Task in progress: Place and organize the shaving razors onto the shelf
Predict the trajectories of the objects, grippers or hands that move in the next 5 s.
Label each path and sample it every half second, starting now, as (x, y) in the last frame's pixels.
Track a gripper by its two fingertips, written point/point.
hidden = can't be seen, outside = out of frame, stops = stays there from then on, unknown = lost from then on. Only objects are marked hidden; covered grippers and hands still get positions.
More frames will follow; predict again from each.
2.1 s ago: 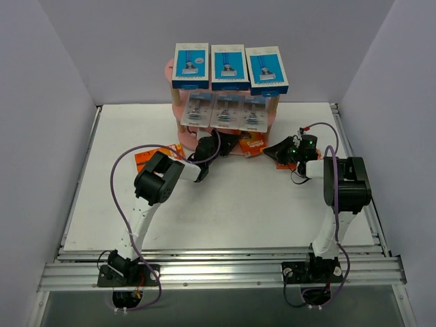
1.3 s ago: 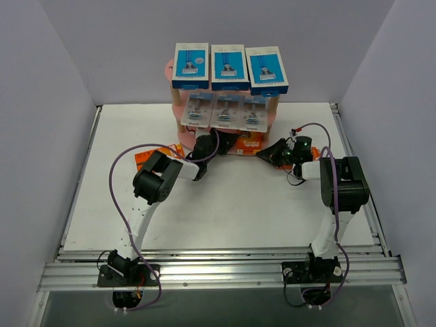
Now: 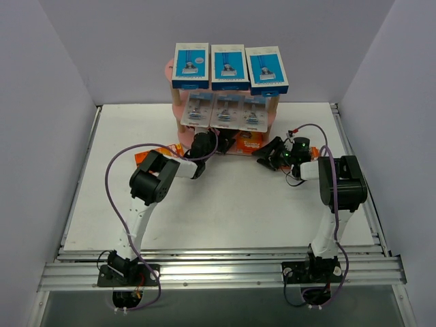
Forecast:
orange razor box: (298, 157) (298, 157) (298, 157) (298, 157) (298, 157) (298, 157) (294, 157) (285, 161) (275, 168) (258, 171) (258, 171)
robot's left gripper: (234, 140)/(239, 129) (228, 145)/(233, 133) (216, 164)/(222, 152) (208, 167)/(218, 157) (157, 151)/(175, 144) (142, 163)/(163, 160) (144, 163)/(164, 161) (141, 163)/(161, 161) stops
robot's right gripper: (253, 154)/(258, 160) (256, 152)/(262, 160) (263, 155)/(269, 163) (270, 160)/(281, 167) (303, 154)/(317, 166) (319, 148)/(330, 159) (309, 149)/(318, 156) (298, 163)/(306, 167) (284, 175)/(292, 179) (237, 196)/(247, 198) (259, 177)/(271, 183)

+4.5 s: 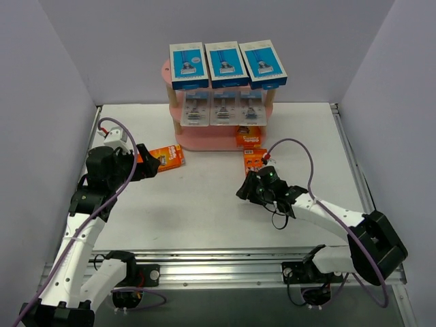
orange razor box: (258, 171) (258, 171) (258, 171) (258, 171) (256, 171) (253, 171) (247, 171) (244, 172) (246, 174) stops
robot's left gripper: (137, 163)/(159, 161) (139, 164)/(160, 162) (141, 165)/(162, 163) (142, 166)/(163, 164) stops
robot's right gripper: (237, 194)/(248, 197) (261, 177)/(273, 183) (267, 185)/(277, 192) (267, 186)/(273, 191) (266, 184)/(274, 190) (260, 184)/(266, 188) (255, 186)/(259, 189) (253, 187)/(256, 190) (254, 191)/(256, 192) (256, 191)/(257, 192) (255, 195)/(259, 197)

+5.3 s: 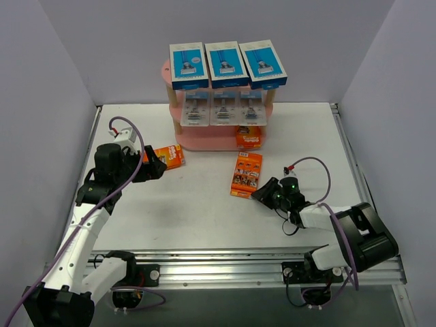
orange razor box: (247, 175) (246, 174) (248, 173) (251, 173) (254, 175) (256, 178) (240, 186) (227, 192) stops
robot's right gripper: (252, 194)/(256, 197) (251, 193)/(254, 195) (251, 194)/(253, 196) (254, 185)/(255, 186) (259, 180)/(261, 180) (257, 184)/(259, 184) (239, 199)/(241, 199) (220, 204)/(229, 201) (222, 209)/(234, 208) (232, 205)/(243, 209) (234, 203)/(242, 207)

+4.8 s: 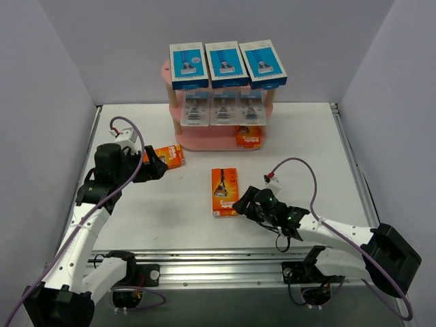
orange razor box: (225, 192) (225, 192) (225, 192) (224, 192) (223, 190) (218, 187) (214, 184) (210, 190) (205, 189) (197, 186) (196, 190)
robot's left gripper: (147, 168)/(167, 166) (148, 168)/(167, 166) (148, 168)/(168, 166) (148, 168)/(168, 166) (148, 168)/(168, 166) (148, 168)/(168, 166) (153, 169)/(172, 167) (173, 198)/(184, 189) (176, 208)/(185, 198) (177, 211)/(186, 201) (178, 211)/(186, 201)
robot's right gripper: (234, 205)/(244, 210) (233, 207)/(241, 211) (233, 210)/(240, 213) (233, 211)/(238, 213) (234, 208)/(236, 210) (232, 204)/(234, 205) (225, 200)/(226, 201) (222, 208)/(223, 210) (218, 208)/(219, 209) (212, 203)/(212, 204) (208, 204)/(209, 205)

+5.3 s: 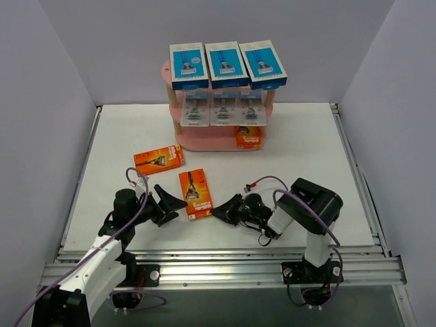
orange razor box: (196, 194) (193, 192) (192, 192) (192, 192) (191, 192) (190, 191) (187, 192) (185, 194) (184, 196) stops
robot's left gripper: (178, 213)/(187, 203) (178, 213)/(187, 203) (178, 215)/(187, 205) (178, 215)/(187, 205) (179, 214)/(187, 204) (179, 215)/(186, 205) (178, 212)/(184, 201) (176, 209)/(181, 199) (175, 211)/(178, 203) (174, 213)/(177, 207) (174, 212)/(176, 207)
robot's right gripper: (211, 211)/(211, 213) (208, 210)/(209, 211) (208, 210)/(208, 211) (207, 210)/(208, 211) (206, 209)/(207, 210) (205, 203)/(205, 205) (199, 200)/(199, 201) (198, 206)/(199, 207) (197, 209)/(198, 210) (196, 212)/(197, 213) (196, 217)/(197, 218)

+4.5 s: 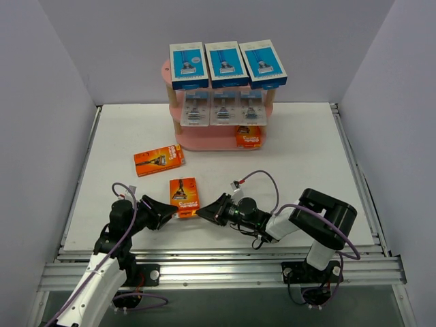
orange razor box: (184, 198) (185, 198) (183, 198) (182, 198) (182, 192) (187, 181) (202, 167) (212, 149) (216, 141) (217, 136) (219, 134)
robot's left gripper: (174, 212)/(177, 207) (174, 212)/(176, 207) (173, 214)/(175, 210) (170, 210)/(173, 207) (169, 207)/(173, 204) (171, 193)/(174, 190) (190, 180)/(193, 177) (201, 161)/(203, 158) (207, 155)/(208, 152) (207, 151)/(208, 147) (210, 148)/(211, 144)
robot's right gripper: (196, 212)/(197, 213) (196, 218)/(197, 219) (197, 222)/(202, 227) (196, 188)/(210, 192) (241, 183)/(271, 184) (270, 165)/(295, 169) (268, 162)/(290, 168) (272, 157)/(292, 165) (275, 155)/(293, 165) stops

